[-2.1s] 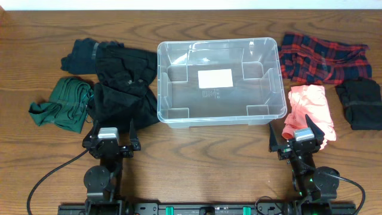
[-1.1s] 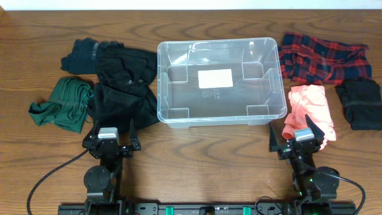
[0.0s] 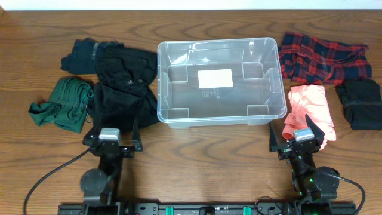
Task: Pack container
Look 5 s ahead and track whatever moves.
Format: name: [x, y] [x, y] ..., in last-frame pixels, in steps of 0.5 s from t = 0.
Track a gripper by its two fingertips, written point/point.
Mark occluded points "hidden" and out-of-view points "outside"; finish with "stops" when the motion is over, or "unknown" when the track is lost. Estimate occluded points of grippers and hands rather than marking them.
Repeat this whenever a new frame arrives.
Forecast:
large black garment: [123, 91] [123, 91] [123, 91] [123, 91] [123, 91] [123, 91] [123, 91] [116, 81] [104, 64] [146, 58] [194, 54]
robot's left gripper: [100, 117]/[134, 119] [75, 90]/[117, 94] [89, 74]/[122, 79] [87, 81]/[118, 81] [84, 81]/[113, 79] [94, 91]/[120, 89] [107, 96]/[118, 94] [110, 96]/[112, 96] [88, 68]/[91, 67] [107, 45]/[110, 44] [178, 57]/[180, 56]

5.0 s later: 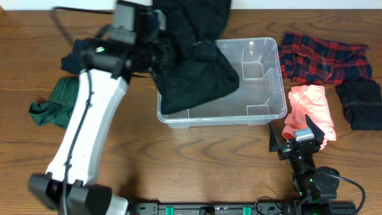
large black garment: [194, 54] [201, 63] [202, 69] [201, 74] [201, 79] [198, 86] stops
robot's left gripper: [176, 55]/[178, 55] [187, 65]/[189, 65] [189, 71]/[191, 70] [188, 77]/[191, 77] [188, 83]/[191, 83] [177, 85]/[194, 84] [178, 65]/[189, 64] [187, 68]/[188, 68] [183, 83]/[184, 83] [187, 86]/[187, 86] [187, 86]/[187, 87]

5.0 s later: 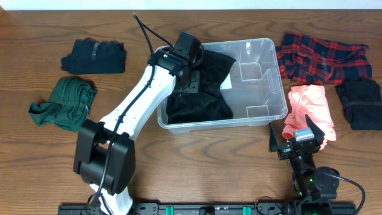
robot's left gripper: [187, 86]/[187, 87] [183, 94]/[183, 94] [182, 73]/[182, 73] [188, 62]/[188, 62] [182, 62]/[182, 62] [170, 81]/[171, 82] [174, 103]/[175, 103] [176, 109]/[176, 109] [167, 92]/[168, 93] [164, 123]/[165, 123] [166, 129]/[167, 129]

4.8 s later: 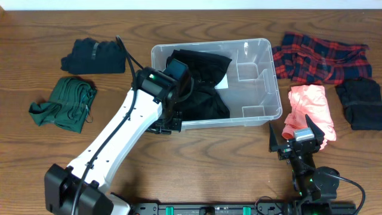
robot's left gripper: [164, 129]/[165, 129] [164, 129]/[165, 129] [162, 118]/[163, 119] [157, 122]/[158, 122] [126, 111]/[127, 111] [92, 89]/[112, 81] [82, 52]/[102, 42] [87, 37]/[112, 33] [97, 48]/[121, 49] [100, 52]/[123, 53] [107, 57]/[119, 57]

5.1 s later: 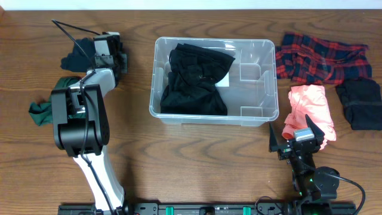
folded navy garment: [93, 57] [100, 43] hidden [222, 70] [230, 78] [235, 87] [236, 92] stops
robot's left gripper: [109, 56]/[116, 57] [109, 31]/[110, 31] [176, 28]/[177, 29] [228, 68]/[229, 69] [241, 75]/[242, 76] [245, 80]/[246, 83] [242, 71]/[250, 94] [224, 49]/[240, 78] [125, 43]/[157, 56] [50, 75]/[84, 67] [55, 84]/[85, 79]

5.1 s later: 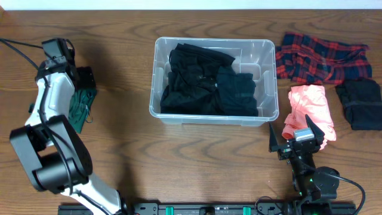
folded navy garment: [236, 92] [236, 92] [236, 92] [236, 92] [236, 92] [236, 92] [236, 92] [236, 92] [236, 92] [236, 92] [235, 103]
folded green garment: [65, 105] [65, 105] [66, 103] [97, 65] [181, 46] [232, 52] [249, 52] [250, 56] [247, 65] [244, 74] [245, 87]
robot's left gripper: [57, 84]/[86, 80] [77, 89]/[94, 89] [83, 85]/[85, 85] [103, 34]/[105, 35] [200, 39]/[201, 41] [239, 56]/[239, 58] [254, 57]/[254, 58] [255, 60]/[255, 62] [253, 69]/[253, 71] [249, 84]/[248, 92] [257, 99]/[252, 124]

